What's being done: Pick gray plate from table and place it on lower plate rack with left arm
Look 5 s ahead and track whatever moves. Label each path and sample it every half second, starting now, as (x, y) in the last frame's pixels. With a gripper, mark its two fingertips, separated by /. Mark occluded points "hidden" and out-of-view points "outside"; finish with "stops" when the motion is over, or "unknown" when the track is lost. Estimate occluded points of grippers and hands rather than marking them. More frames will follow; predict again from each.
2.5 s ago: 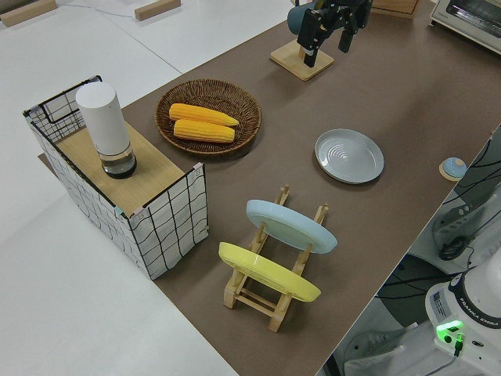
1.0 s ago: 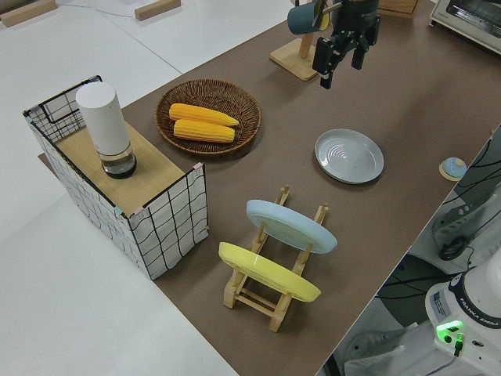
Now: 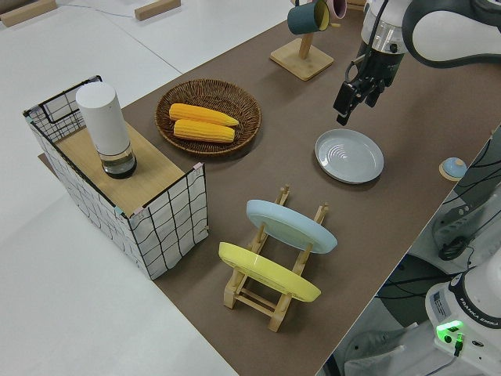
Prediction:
gray plate: (349, 156) (349, 156) (349, 156) (349, 156) (349, 156) (349, 156) (349, 156) (351, 147) (355, 132) (356, 124) (357, 120)
black robot gripper: (342, 124)/(369, 106) (335, 147)/(361, 127) (327, 169)/(352, 148) (326, 178)/(348, 157) (325, 184)/(346, 164) (329, 180)/(338, 171) (330, 178)/(334, 173) (332, 166)/(335, 162) (335, 147)/(338, 143) (336, 135)/(340, 131) (336, 128)/(339, 124)

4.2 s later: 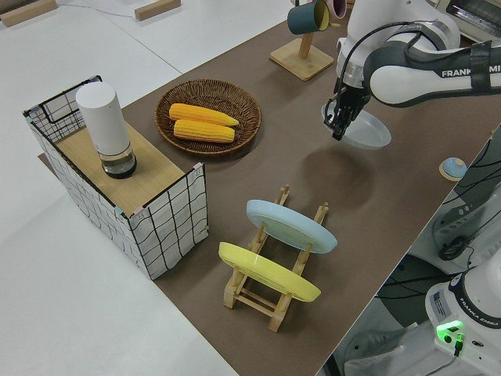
gray plate: (356, 126) (356, 122) (357, 118) (353, 121) (339, 137) (326, 154) (321, 168) (320, 180) (318, 190) (314, 191) (310, 192)
black robot gripper: (337, 139)/(340, 136) (336, 132)/(339, 128) (335, 125)/(339, 121) (332, 122)/(336, 119) (325, 130)/(329, 127) (317, 138)/(321, 135) (314, 150)/(317, 147) (312, 163)/(316, 160) (310, 170)/(316, 168) (309, 161)/(319, 162) (307, 152)/(323, 156)

